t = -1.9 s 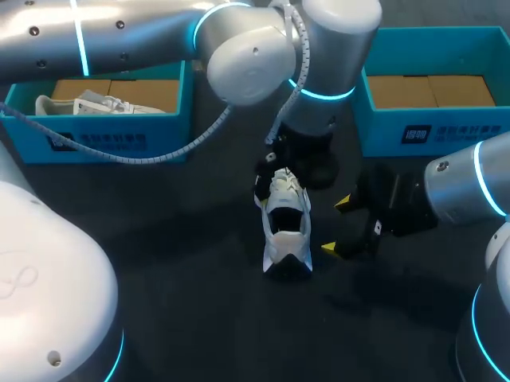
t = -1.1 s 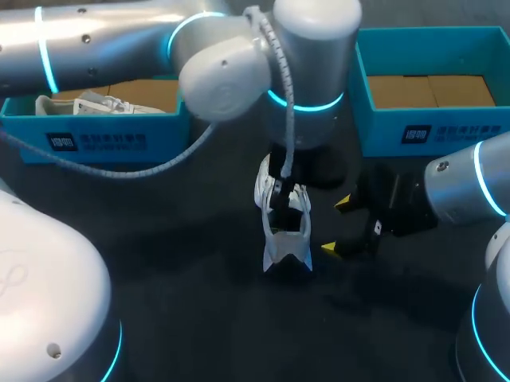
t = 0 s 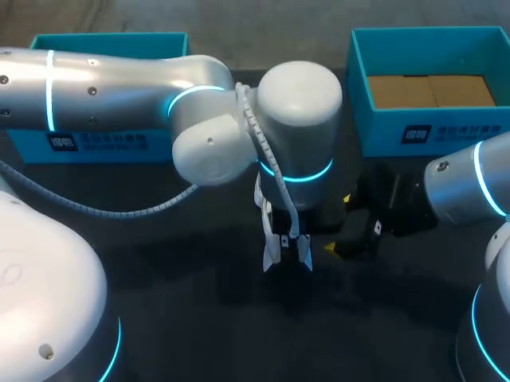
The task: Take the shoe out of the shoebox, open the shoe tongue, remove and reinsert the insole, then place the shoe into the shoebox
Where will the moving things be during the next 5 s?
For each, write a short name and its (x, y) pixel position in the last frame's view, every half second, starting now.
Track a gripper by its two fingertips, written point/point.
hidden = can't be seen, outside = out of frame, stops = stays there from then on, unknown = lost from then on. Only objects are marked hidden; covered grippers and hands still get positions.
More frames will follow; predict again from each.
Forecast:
grey and beige sneaker: (284, 216) (284, 216) (284, 216) (284, 216) (284, 216) (280, 208) (272, 185) (266, 161) (267, 153) (264, 148) (243, 134)
robot's left gripper: (286, 233)/(290, 272) (290, 239)/(293, 278) (289, 238)/(292, 277) (285, 243)/(289, 281) (282, 253)/(284, 274) (282, 260)/(283, 268) (277, 240)/(277, 248) (264, 213)/(264, 221) (268, 211)/(268, 219) (259, 203)/(257, 210) (226, 182)/(223, 188)

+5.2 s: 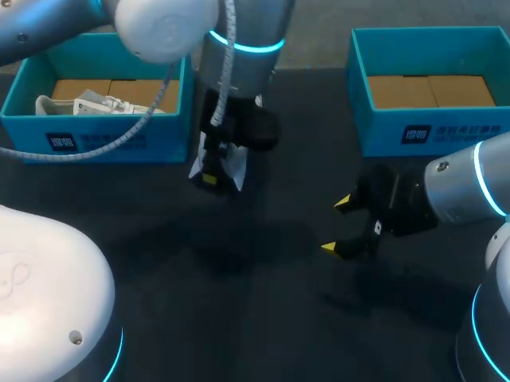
grey and beige sneaker: (229, 127) (214, 114) (204, 108) (196, 103) (175, 93) (138, 80) (100, 65) (67, 48) (51, 32) (48, 24) (46, 20)
robot's left gripper: (213, 174)/(210, 181) (198, 157)/(195, 164) (186, 156)/(183, 162) (186, 156)/(183, 162) (154, 140)/(150, 146) (116, 125)/(113, 130) (78, 112)/(74, 117) (40, 89)/(36, 94) (30, 70)/(27, 75) (30, 64)/(27, 68) (29, 63)/(25, 67)

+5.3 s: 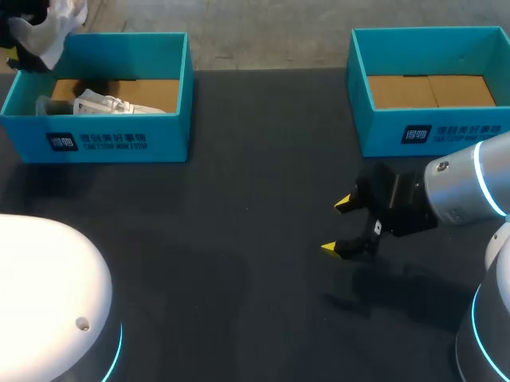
grey and beige sneaker: (45, 17) (53, 17) (61, 16) (66, 17) (62, 23) (68, 28) (81, 35) (96, 45) (106, 59) (113, 71) (117, 80)
robot's left gripper: (19, 53)/(14, 57) (10, 37)/(4, 40) outside outside outside (1, 24)/outside (16, 32)/(8, 31) (34, 39)/(27, 37) (47, 54)/(40, 53) (59, 70)/(52, 69) (64, 81)/(57, 80)

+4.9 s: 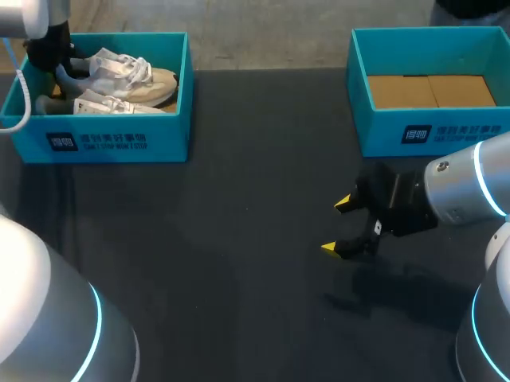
robot's left gripper: (63, 80)/(56, 78) (65, 85)/(56, 83) (82, 78)/(50, 73) (81, 58)/(46, 56) (56, 37)/(17, 35) (52, 37)/(13, 35) (43, 51)/(5, 50) (42, 71)/(4, 70) (44, 93)/(23, 92) (48, 103)/(26, 101) (53, 112)/(33, 110)

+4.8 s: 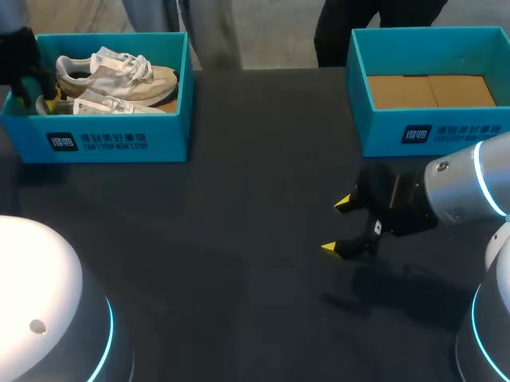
white sneaker with black N logo: (104, 119) (104, 119) (104, 119) (104, 119) (105, 119) (103, 113) (94, 97) (87, 76) (83, 57) (80, 41) (80, 41)
robot's left gripper: (50, 108)/(30, 106) (56, 117)/(36, 115) (58, 122)/(36, 119) (59, 129)/(39, 126) (50, 127)/(42, 126) (45, 122)/(38, 121) (32, 102)/(24, 101) (22, 80)/(14, 79) (17, 55)/(10, 53) (10, 42)/(3, 41) (10, 43)/(2, 42)

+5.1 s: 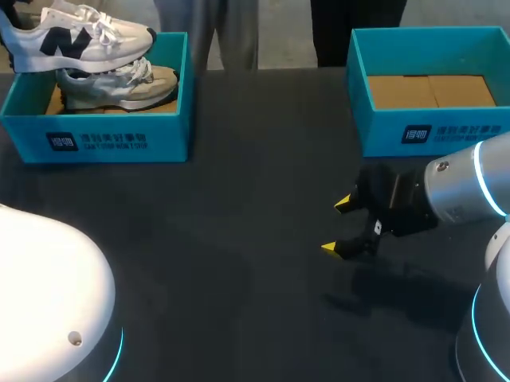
white sneaker with black N logo: (80, 41) (88, 49) (97, 58) (117, 73) (153, 88) (192, 111) (213, 138) (222, 156) (233, 177) (234, 181) (238, 183)
robot's left gripper: (10, 43)/(3, 42) (15, 46)/(7, 45) (23, 64)/(14, 63) (40, 77)/(31, 76) (75, 90)/(65, 89) (115, 115)/(105, 114) (134, 141)/(125, 140) (138, 160)/(129, 159) (152, 182)/(142, 181) stops

